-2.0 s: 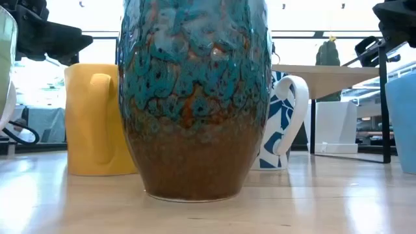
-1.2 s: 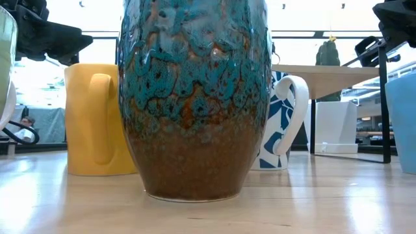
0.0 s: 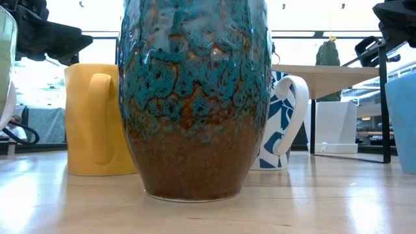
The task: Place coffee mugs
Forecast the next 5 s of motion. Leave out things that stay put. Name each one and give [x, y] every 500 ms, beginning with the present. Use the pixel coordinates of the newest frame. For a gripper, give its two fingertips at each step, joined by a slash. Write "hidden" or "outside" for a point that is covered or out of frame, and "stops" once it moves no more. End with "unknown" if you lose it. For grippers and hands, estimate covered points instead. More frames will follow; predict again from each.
left gripper: [81, 31]/[93, 39] [82, 26]/[93, 38] [84, 25]/[94, 38] [88, 24]/[97, 36] [89, 15]/[97, 26] [91, 11]/[98, 21] [94, 18]/[101, 28] [97, 25]/[102, 35] [102, 32]/[104, 41] stops
right gripper: [372, 8]/[379, 25] [372, 8]/[379, 25] [368, 6]/[377, 15] [364, 0]/[375, 0] outside outside outside outside [415, 26]/[415, 19] [415, 42]/[415, 36] [415, 58]/[415, 52]

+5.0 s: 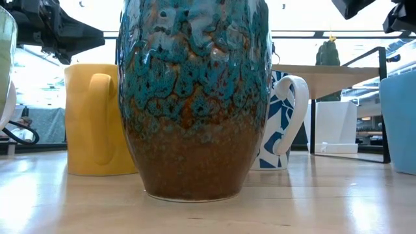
light blue mug: [409, 124] [404, 124] [404, 124] [406, 124] [405, 99] [395, 39] [361, 17] [311, 21] [290, 28] [289, 37] [289, 44]
right gripper: [415, 58]/[415, 52] [415, 68]/[415, 62] [415, 88]/[415, 81] [415, 98]/[415, 96] [415, 77]/[415, 76] [411, 22]/[415, 22] [374, 0]/[380, 0] [314, 0]/[319, 0] [289, 10]/[293, 9] [286, 26]/[289, 23] [284, 38]/[287, 35]

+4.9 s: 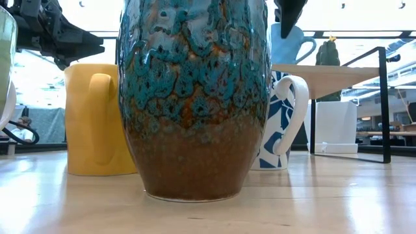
light blue mug: [289, 44] [289, 44] [290, 45] [287, 47] [286, 48] [285, 49] [285, 49] [285, 49] [281, 50] [273, 51] [265, 51]
right gripper: [283, 38]/[287, 35] [284, 39]/[287, 36] [285, 40]/[288, 37] [284, 42]/[281, 37] [281, 39]/[274, 34] [277, 32]/[269, 30] [267, 31]/[260, 29] [261, 40]/[255, 37] [261, 46]/[257, 43] [270, 49]/[266, 46] [273, 48]/[267, 46]

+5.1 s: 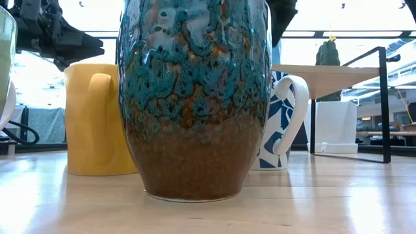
light blue mug: [264, 51] [282, 53] [300, 55] stops
left gripper: [103, 43]/[104, 51] [103, 43]/[104, 52] [103, 43]/[104, 52] [103, 44]/[104, 52] [103, 44]/[104, 53] [103, 44]/[104, 53] [103, 45]/[104, 53] [99, 36]/[103, 44] [96, 32]/[99, 41] [92, 30]/[94, 40] [88, 39]/[89, 49]
right gripper: [273, 47]/[267, 45] [295, 50]/[289, 48] [316, 53]/[311, 51] [316, 56]/[311, 53] [314, 56]/[309, 53] [316, 52]/[306, 50] [311, 42]/[300, 42] [304, 18]/[294, 20] [297, 12]/[292, 11] [290, 6]/[287, 4] [280, 1]/[276, 0]

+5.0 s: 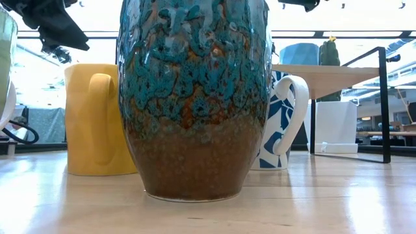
lilac mug: hidden hidden hidden hidden hidden [63, 111] [75, 64] [85, 47] [99, 33] hidden hidden
left gripper: [88, 39]/[89, 49] [92, 62]/[96, 68] [97, 85]/[102, 88] [101, 107]/[107, 107] [79, 108]/[85, 108] [51, 93]/[58, 92] [54, 49]/[60, 46] [62, 34]/[68, 31] [99, 18]/[104, 15] [152, 11]/[157, 8] [204, 18]/[209, 15]
right gripper: [280, 1]/[276, 0] [271, 3]/[268, 1] [263, 5]/[260, 2] [257, 7]/[254, 3] [256, 6]/[253, 3] [256, 6]/[253, 3] [256, 6]/[253, 3] [256, 6]/[253, 2] [259, 4]/[256, 1] [266, 1]/[263, 0] outside

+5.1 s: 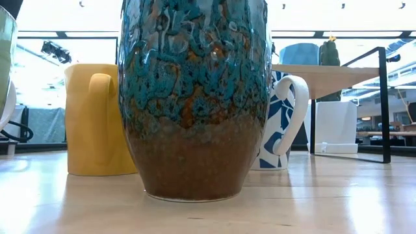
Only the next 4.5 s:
left gripper: [214, 19]/[220, 17] [239, 34]/[243, 31] [228, 39]/[233, 36] [226, 40]/[231, 37] [226, 40]/[231, 37] [224, 40]/[233, 36] [221, 39]/[234, 34] [218, 34]/[231, 29] [195, 16]/[208, 13] outside

